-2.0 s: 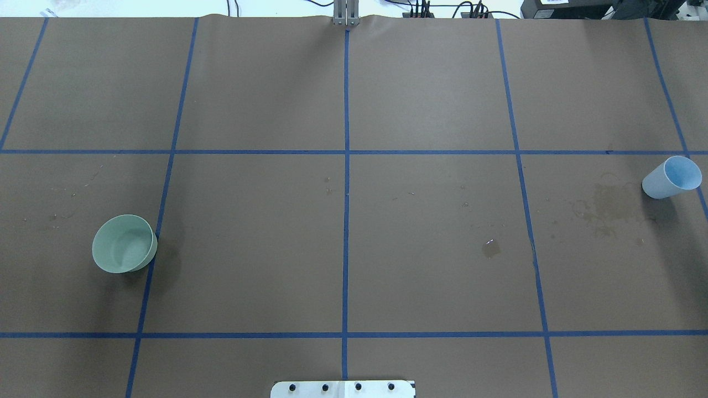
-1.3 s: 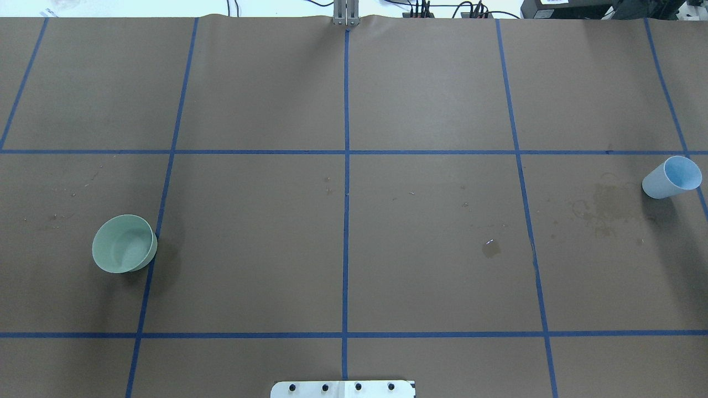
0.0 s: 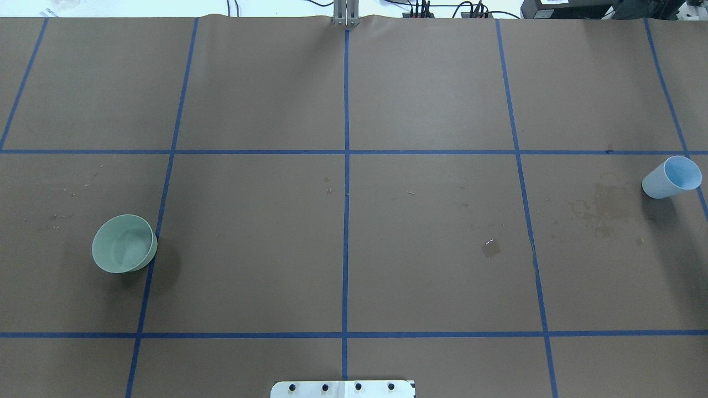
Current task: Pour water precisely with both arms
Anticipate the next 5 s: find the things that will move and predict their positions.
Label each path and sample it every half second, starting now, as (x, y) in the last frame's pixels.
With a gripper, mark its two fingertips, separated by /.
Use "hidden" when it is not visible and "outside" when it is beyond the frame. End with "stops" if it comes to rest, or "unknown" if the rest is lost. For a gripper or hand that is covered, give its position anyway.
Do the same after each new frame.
pale green bowl: (125, 243) (125, 243) (125, 243) (125, 243) (125, 243) (127, 243) (134, 239) (149, 227) (271, 177) (351, 173) (350, 177)
robot's left gripper: outside outside/(35, 188) (59, 230)/(99, 226) (66, 238)/(106, 233) (72, 244)/(112, 241) (85, 250)/(119, 247) (110, 253)/(112, 253) (133, 231)/(134, 230) (244, 185)/(245, 184) (322, 187)/(323, 187) (324, 191)/(325, 191)

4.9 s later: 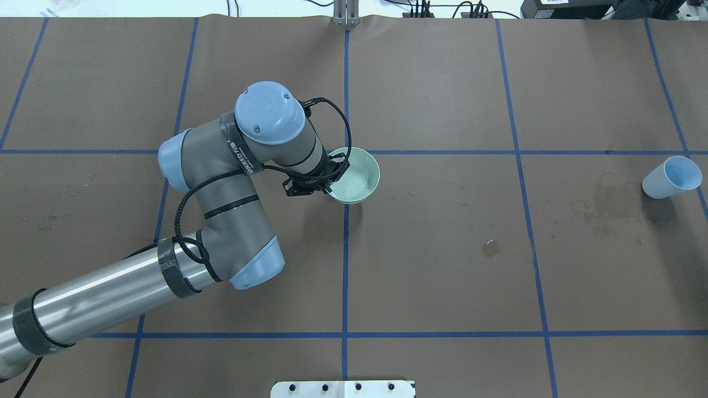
robot's left gripper: (325, 190)/(326, 189) (323, 196)/(325, 195) (312, 192)/(341, 179) (268, 156)/(310, 135) (220, 157)/(265, 136) (210, 163)/(254, 143) stops
robot's right gripper: outside outside outside outside outside outside (681, 208)/outside (671, 212)/outside (666, 206)/outside (654, 197)/(700, 201) (649, 190)/(694, 194)

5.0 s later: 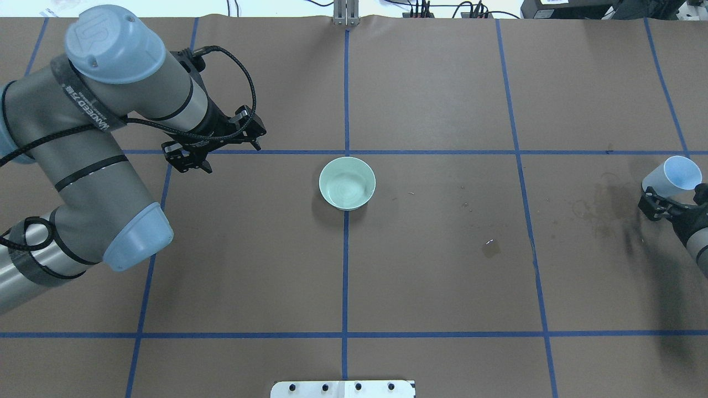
light blue cup: (671, 177) (671, 177) (671, 176) (673, 172) (676, 168) (678, 163) (691, 133) (658, 94) (604, 63) (537, 92) (476, 112)
robot's left gripper: (211, 167)/(255, 147) (212, 167)/(256, 147) (212, 166)/(257, 146) (214, 166)/(258, 145) (214, 165)/(259, 145) (215, 165)/(259, 145) (215, 165)/(259, 145) (213, 163)/(257, 143) (203, 155)/(249, 137) (170, 146)/(217, 134) (161, 144)/(209, 133)
robot's right gripper: (648, 190)/(694, 194) (644, 189)/(689, 193) (640, 186)/(685, 190) (647, 181)/(692, 186) (653, 181)/(698, 186) (652, 172)/(686, 176) (670, 143)/(704, 142) (636, 103)/(668, 95) (579, 74)/(606, 59) (505, 112)/(526, 97) (461, 128)/(484, 112)

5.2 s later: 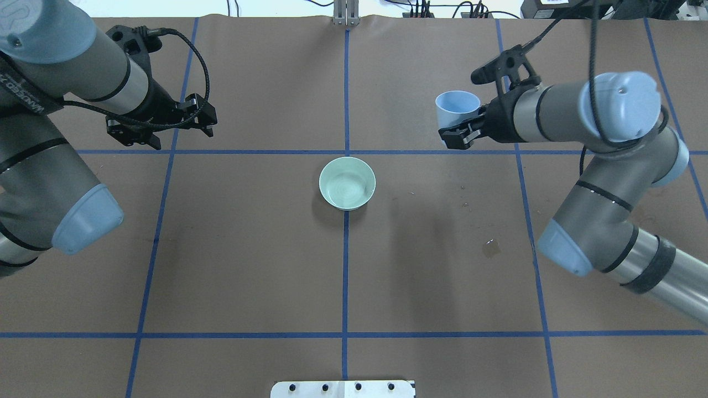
light blue cup: (458, 116) (419, 143) (381, 168) (371, 175) (368, 177) (364, 178) hidden hidden hidden (372, 181) (419, 155)
robot's left gripper: (161, 144)/(209, 133) (159, 143)/(207, 133) (157, 142)/(204, 131) (145, 138)/(192, 131) (126, 138)/(173, 135) (118, 135)/(166, 132) (115, 133)/(163, 130) stops
robot's right gripper: (440, 135)/(465, 118) (394, 164)/(419, 142) (375, 188)/(397, 163) (361, 189)/(384, 166) (359, 193)/(383, 173) (354, 196)/(378, 175) (365, 205)/(387, 184) (369, 208)/(390, 185) (371, 209)/(391, 185) (366, 202)/(385, 177) (377, 174)/(397, 148)

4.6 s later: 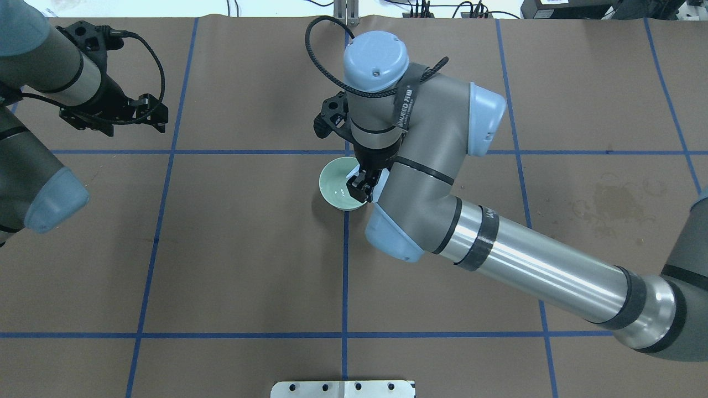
light blue cup: (372, 181) (432, 148) (493, 114) (549, 95) (591, 133) (605, 168) (593, 201) (582, 234) (583, 238) stops
robot's right gripper: (368, 198)/(387, 174) (384, 162)/(405, 136) (465, 114)/(494, 93) (535, 97)/(573, 92) (597, 130)/(636, 137) (573, 180)/(608, 190) (565, 215)/(598, 225) (559, 234)/(591, 243) (563, 240)/(596, 247) (557, 241)/(600, 251) (552, 254)/(596, 262)

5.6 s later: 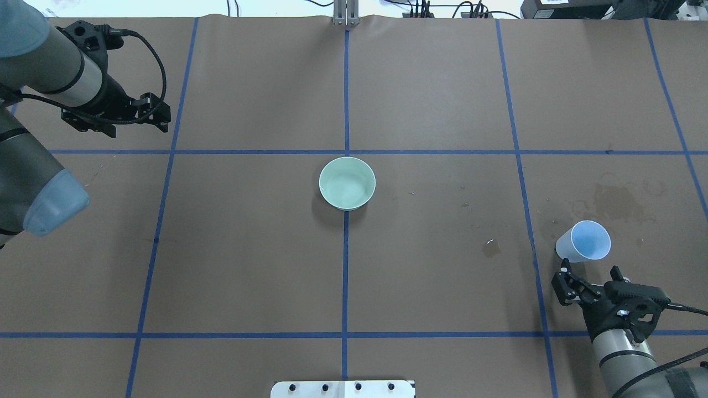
robot's left gripper: (116, 132)/(164, 128) (116, 132)/(164, 128) (117, 131)/(165, 127) (121, 130)/(169, 125) (129, 128)/(177, 122) (205, 139)/(251, 129) (285, 163)/(327, 148) (297, 186)/(335, 175) (298, 198)/(335, 188) (316, 196)/(324, 194) (319, 184)/(320, 184)
robot's right gripper: (566, 262)/(612, 269) (578, 270)/(629, 278) (606, 270)/(670, 280) (598, 241)/(667, 249) (568, 187)/(635, 188) (568, 118)/(630, 108) (642, 69)/(698, 54) (699, 57)/outside outside outside outside

